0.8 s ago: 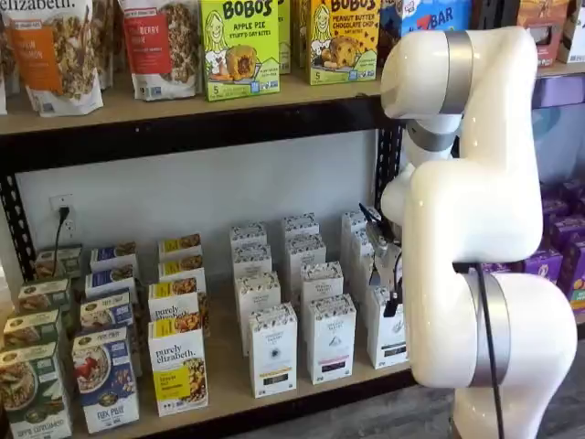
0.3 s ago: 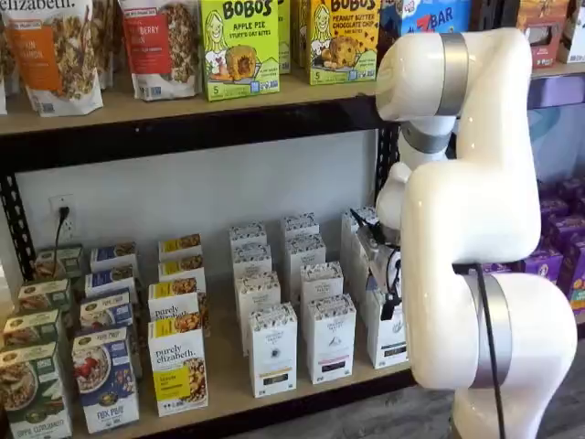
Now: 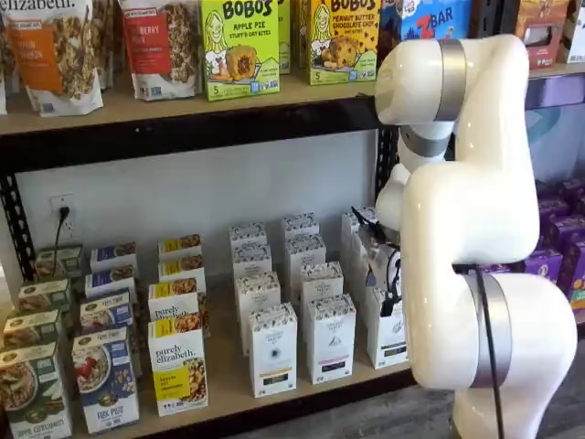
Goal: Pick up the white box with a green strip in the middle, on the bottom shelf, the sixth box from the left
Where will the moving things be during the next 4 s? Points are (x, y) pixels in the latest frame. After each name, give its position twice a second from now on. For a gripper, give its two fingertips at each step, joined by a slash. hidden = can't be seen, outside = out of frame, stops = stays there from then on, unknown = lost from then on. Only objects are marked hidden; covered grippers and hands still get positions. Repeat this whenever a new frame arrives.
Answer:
white box with green strip: (390, 326) (390, 326) (390, 326) (390, 326) (390, 326) (390, 326) (391, 330) (392, 337) (392, 344)
robot gripper: (384, 316)/(420, 309) (387, 313)/(420, 306) (381, 313)/(414, 306) (377, 313)/(412, 306) (375, 313)/(411, 306) (376, 314)/(409, 307) (376, 317)/(410, 311) (378, 324)/(412, 317) (378, 330)/(413, 324)

